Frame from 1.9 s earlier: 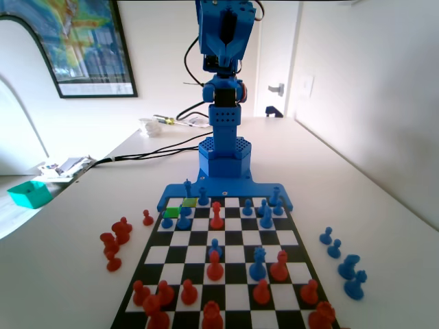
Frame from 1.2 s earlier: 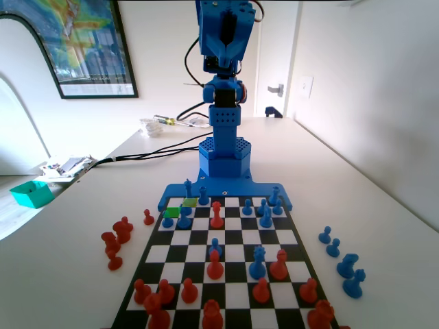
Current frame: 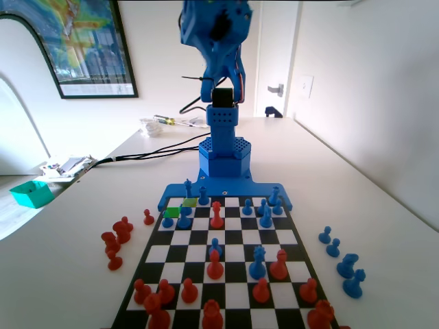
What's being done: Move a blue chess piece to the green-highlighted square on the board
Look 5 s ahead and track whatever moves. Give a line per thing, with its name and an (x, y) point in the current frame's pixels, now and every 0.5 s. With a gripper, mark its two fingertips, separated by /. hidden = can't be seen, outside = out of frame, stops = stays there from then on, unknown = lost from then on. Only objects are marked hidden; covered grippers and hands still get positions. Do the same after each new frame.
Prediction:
blue chess king: (189, 194) (189, 194) (189, 194) (189, 194) (189, 194) (189, 194) (189, 194) (189, 192) (189, 190) (184, 187) (172, 187)
gripper: (208, 97)/(208, 97) (172, 126)/(172, 126) (163, 173)/(163, 173) (164, 192)/(170, 192) (173, 192)/(184, 191) (182, 199)/(194, 197) (184, 204)/(195, 203) (187, 206)/(193, 205) (188, 204)/(192, 203) (185, 193)/(188, 192) (170, 197)/(173, 197)

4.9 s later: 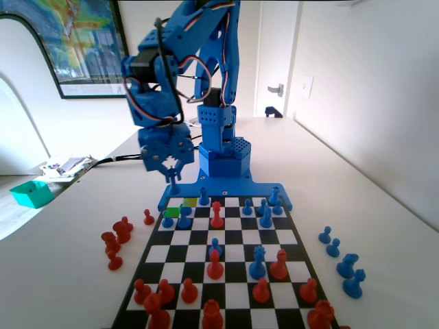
blue chess king: (174, 183) (169, 197) (168, 205) (170, 198) (172, 193) (168, 193) (166, 196) (169, 198) (170, 201) stops
gripper: (174, 193)/(177, 192) (167, 213)/(170, 213) (169, 216)/(172, 215) (173, 205)/(176, 204) (171, 200)/(174, 199) (169, 198)/(172, 197) (166, 202)/(169, 201) (173, 200)/(176, 200) (170, 206)/(173, 205) stops

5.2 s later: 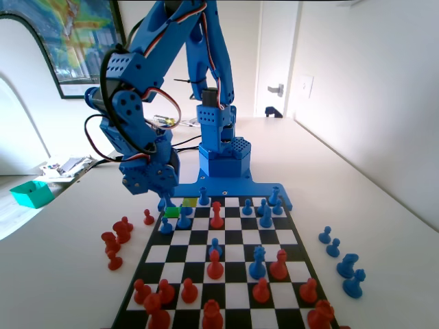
gripper: (170, 204)/(173, 203) (170, 204)/(179, 203) (170, 200)/(181, 197) (165, 181)/(167, 180) (147, 192)/(147, 192) (121, 235)/(121, 235) (160, 240)/(160, 240) (169, 241)/(169, 241) (146, 223)/(146, 223) (190, 137)/(190, 137) (220, 111)/(220, 111)

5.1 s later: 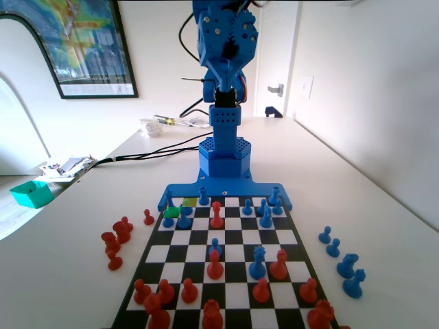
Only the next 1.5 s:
gripper: (221, 112)/(221, 112) (223, 97)/(223, 97) (221, 83)/(221, 83) (219, 83)/(219, 83)

